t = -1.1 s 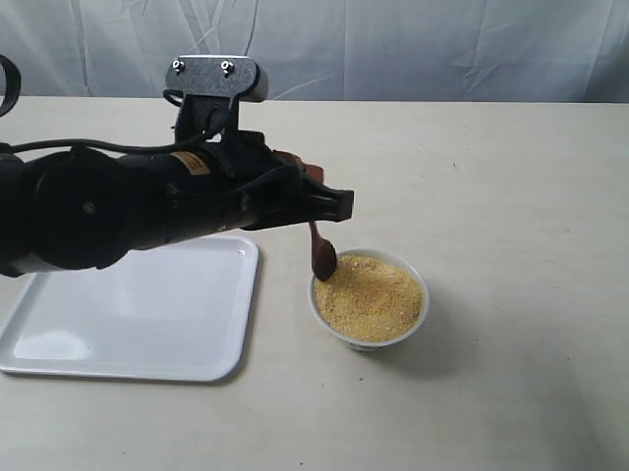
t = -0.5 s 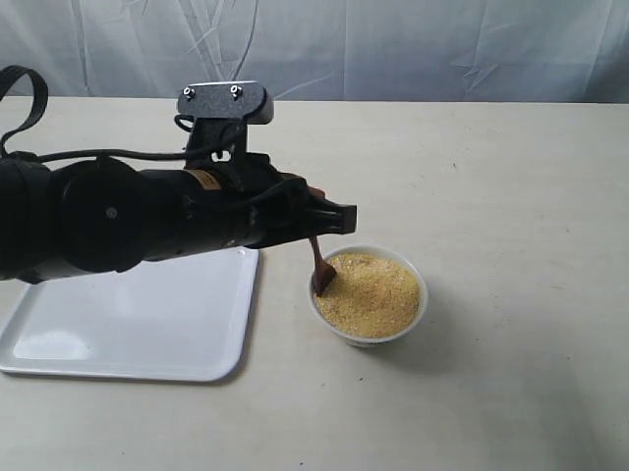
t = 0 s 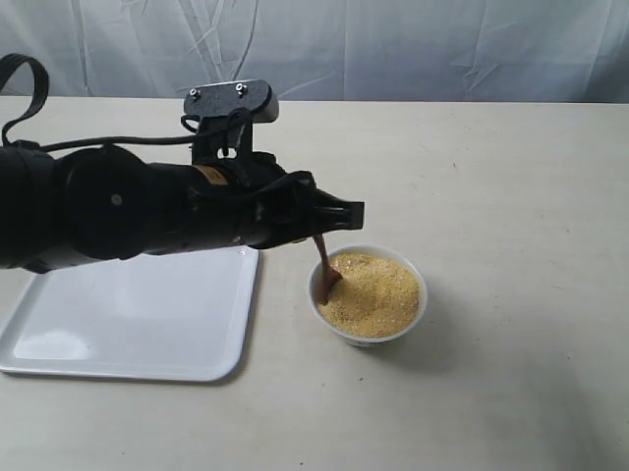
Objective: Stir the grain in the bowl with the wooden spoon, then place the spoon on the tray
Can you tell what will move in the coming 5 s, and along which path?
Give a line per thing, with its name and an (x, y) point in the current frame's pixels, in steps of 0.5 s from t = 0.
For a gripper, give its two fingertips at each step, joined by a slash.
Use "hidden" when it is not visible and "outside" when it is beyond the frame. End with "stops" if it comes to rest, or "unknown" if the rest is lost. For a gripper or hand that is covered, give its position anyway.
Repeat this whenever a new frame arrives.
dark wooden spoon: (323, 260) (344, 242) (350, 223) (258, 229) (152, 252) (123, 281) (146, 311) (140, 326) (143, 325) stops
robot's left gripper: (324, 206)/(332, 206) (338, 190)/(346, 190) (347, 160)/(355, 160) (241, 147)/(248, 145) (123, 174)/(128, 170) (61, 222)/(65, 217) (80, 285)/(95, 261) (52, 291)/(83, 253) (96, 197)/(99, 192) (165, 216)/(165, 216) (68, 180)/(69, 180)

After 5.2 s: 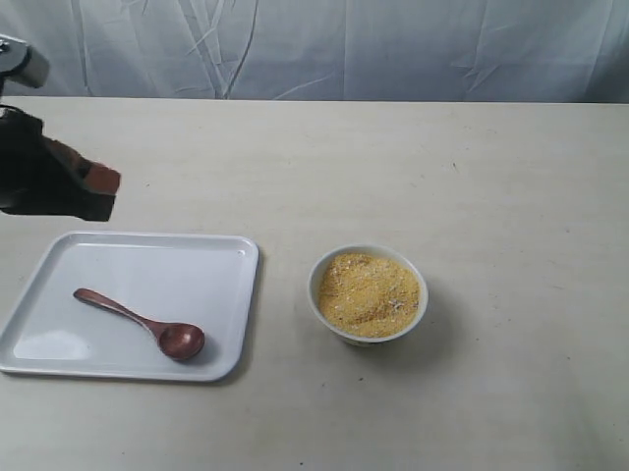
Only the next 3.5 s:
robot's left gripper: (111, 178)/(112, 179) (71, 191)/(71, 191) outside outside outside outside stops

